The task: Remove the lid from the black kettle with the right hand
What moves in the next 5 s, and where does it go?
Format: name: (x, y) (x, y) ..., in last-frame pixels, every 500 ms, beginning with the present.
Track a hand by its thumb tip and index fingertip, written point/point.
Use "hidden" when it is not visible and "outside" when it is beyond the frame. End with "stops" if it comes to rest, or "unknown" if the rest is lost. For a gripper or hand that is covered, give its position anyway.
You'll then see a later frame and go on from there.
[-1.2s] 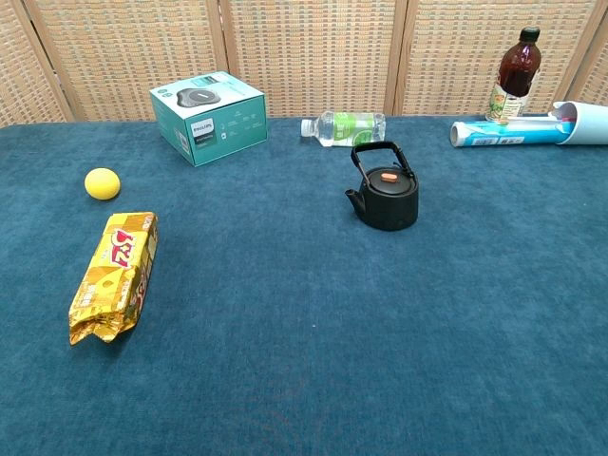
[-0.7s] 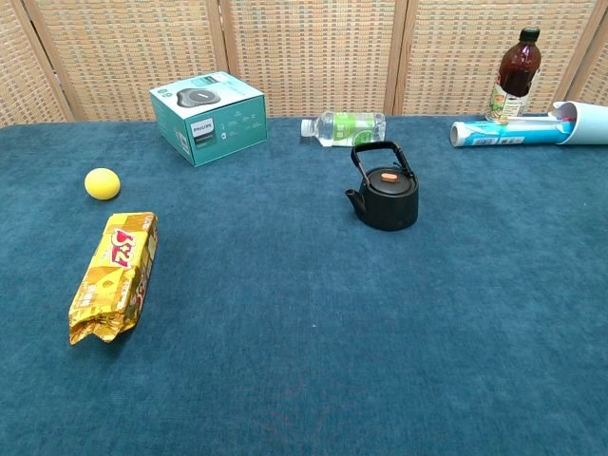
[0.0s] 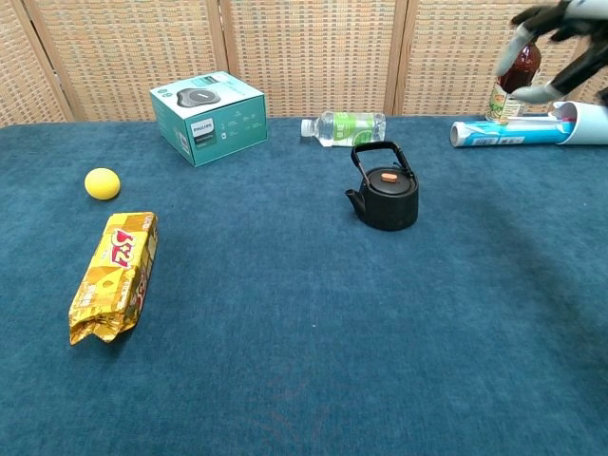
black kettle lid with orange knob: (389, 181) (389, 181) (389, 181) (389, 181) (389, 181) (391, 182) (392, 171) (416, 169) (455, 212) (465, 253) (465, 254)
right robot hand: (514, 94)/(499, 72) (423, 145)/(417, 130) (393, 163)/(389, 150) (381, 173)/(379, 161) (383, 180)/(381, 171) (386, 181)/(384, 175) (389, 167)/(386, 162) (416, 163)/(408, 157) (469, 212)/(450, 193) (507, 252)/(471, 203) (531, 217)/(484, 144)

